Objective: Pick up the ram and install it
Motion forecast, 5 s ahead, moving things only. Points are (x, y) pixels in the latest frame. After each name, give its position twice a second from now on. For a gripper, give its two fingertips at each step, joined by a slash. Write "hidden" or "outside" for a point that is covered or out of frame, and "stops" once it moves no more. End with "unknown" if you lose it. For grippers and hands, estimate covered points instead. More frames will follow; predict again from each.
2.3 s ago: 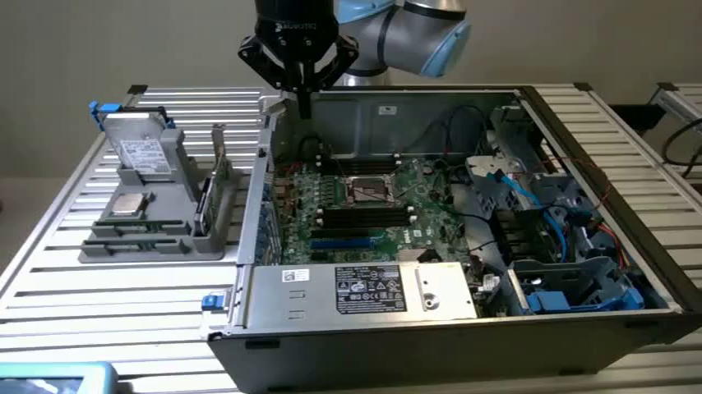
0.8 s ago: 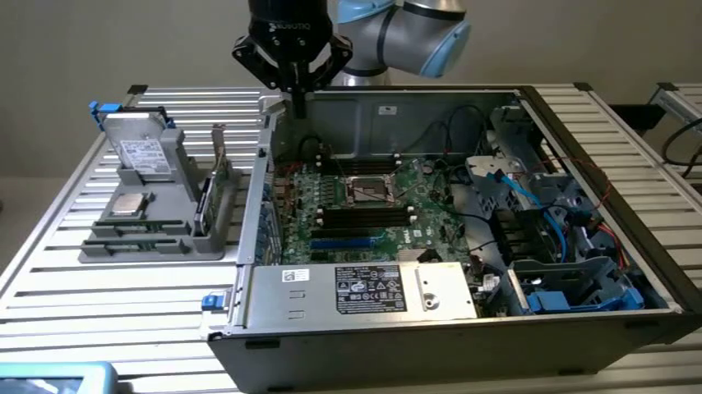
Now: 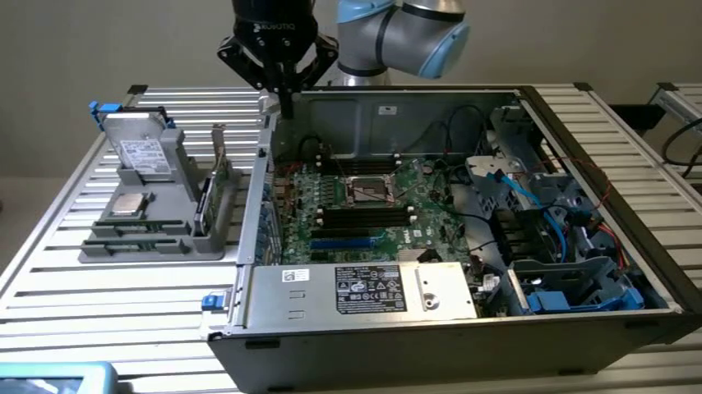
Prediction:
gripper: (289, 116)/(288, 116) (277, 116)/(276, 116) (259, 117)/(258, 117) (240, 117)/(239, 117) (220, 117)/(219, 117) (204, 118)/(204, 118) (194, 122)/(193, 122) (186, 128)/(186, 128) (175, 133)/(175, 133) (165, 137)/(165, 137) (156, 141)/(155, 141)

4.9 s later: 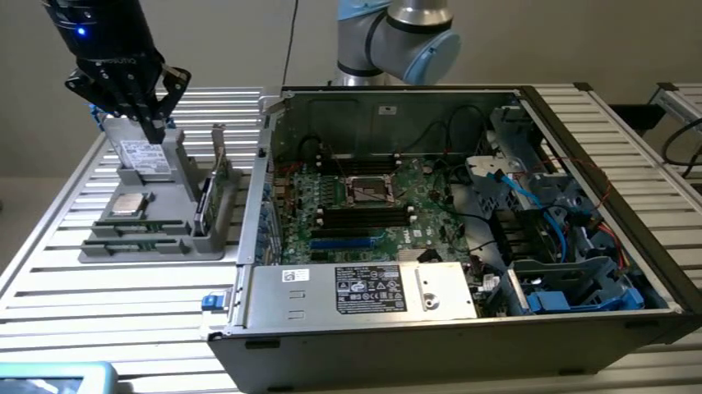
gripper: (157, 140)/(157, 140) (151, 143)/(150, 143) (144, 145)/(144, 145) (133, 147)/(133, 147) (123, 149)/(122, 149) (114, 151)/(113, 151) (114, 156)/(113, 156) (116, 161)/(116, 161) stops

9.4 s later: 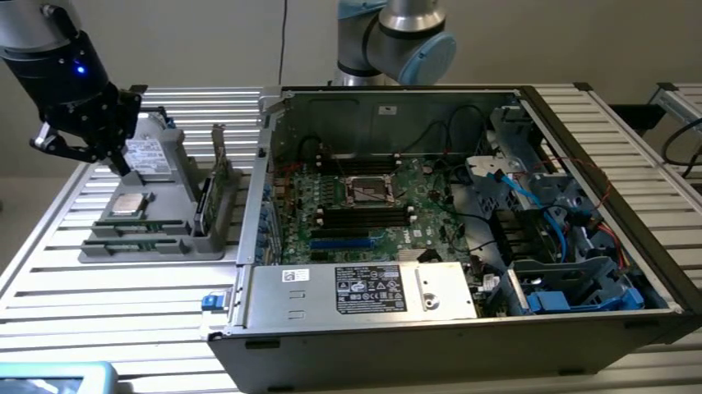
gripper: (121, 172)/(120, 172) (123, 173)/(123, 173) (124, 173)/(123, 174) (124, 174)/(124, 174) (124, 174)/(124, 175) (124, 175)/(124, 175) (124, 176)/(123, 176) (123, 176)/(123, 176) (125, 174)/(120, 183) (123, 177)/(116, 191) (124, 184)/(117, 199)

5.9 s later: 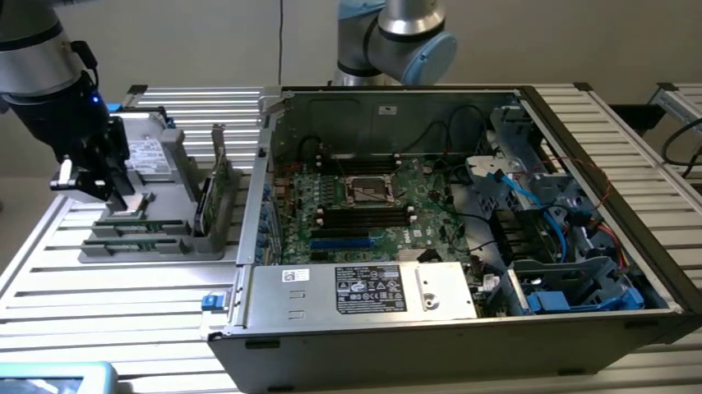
gripper: (126, 194)/(119, 209) (128, 201)/(122, 216) (132, 205)/(125, 220) (135, 210)/(128, 224) (137, 216)/(130, 231) (140, 220)/(133, 235) (142, 225)/(135, 239) (144, 229)/(137, 243) (145, 232)/(139, 246) stops

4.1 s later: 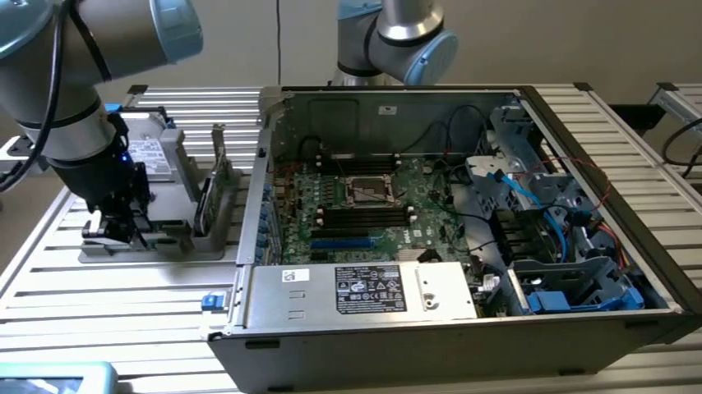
green RAM stick: (133, 246) (133, 246) (133, 246) (133, 246) (133, 246) (127, 238) (120, 228) (114, 217) (108, 207) (107, 196) (112, 184)
gripper: (145, 232)/(139, 247) (146, 234)/(139, 248) (146, 235)/(140, 250) (147, 237)/(141, 251) (146, 241)/(143, 247) (140, 236)/(139, 237) (133, 226)/(133, 227) (126, 216)/(126, 217) (120, 205)/(120, 206) (120, 194)/(120, 195) (128, 182)/(127, 183)

